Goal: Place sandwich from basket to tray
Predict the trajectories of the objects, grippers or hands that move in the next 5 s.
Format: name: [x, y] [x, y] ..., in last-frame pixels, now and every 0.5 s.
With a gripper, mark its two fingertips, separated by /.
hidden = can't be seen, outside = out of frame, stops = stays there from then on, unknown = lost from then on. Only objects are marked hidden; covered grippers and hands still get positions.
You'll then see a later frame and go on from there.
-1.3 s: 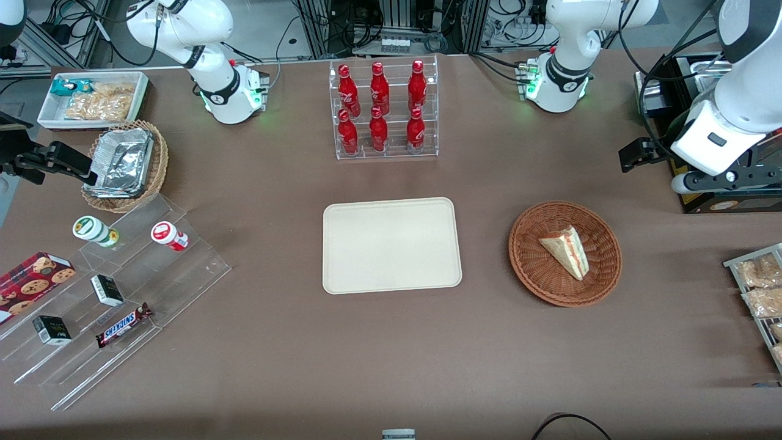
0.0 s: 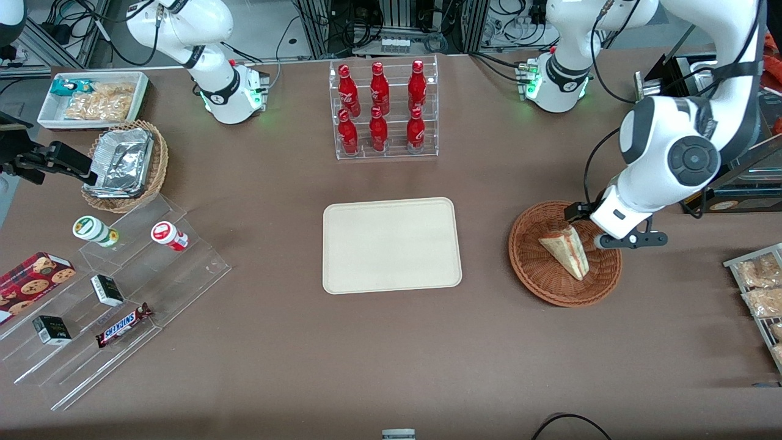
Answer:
triangular sandwich: [566, 251] [566, 251] [566, 251] [566, 252] [548, 255] [501, 255] [449, 254] [412, 246] [399, 243] [391, 241] [391, 241]
gripper: [572, 220]/[609, 218] [566, 237]/[595, 221] [561, 250]/[581, 227] [558, 248]/[570, 234] [554, 244]/[559, 241] [502, 237]/[508, 236] [450, 238]/[455, 237] [410, 228]/[415, 227] [389, 229]/[395, 227] [379, 232]/[404, 227] [432, 247]/[466, 233]

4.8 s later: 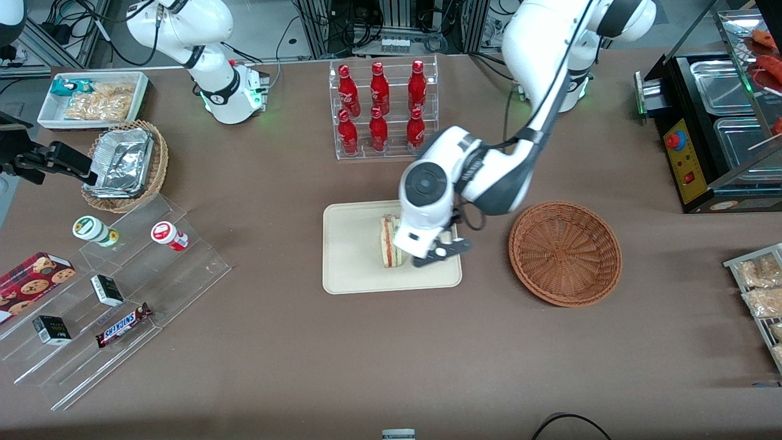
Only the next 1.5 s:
gripper: [411, 239]/[445, 227] [471, 256]/[506, 241] [523, 240]/[561, 228] [589, 191]/[634, 190]

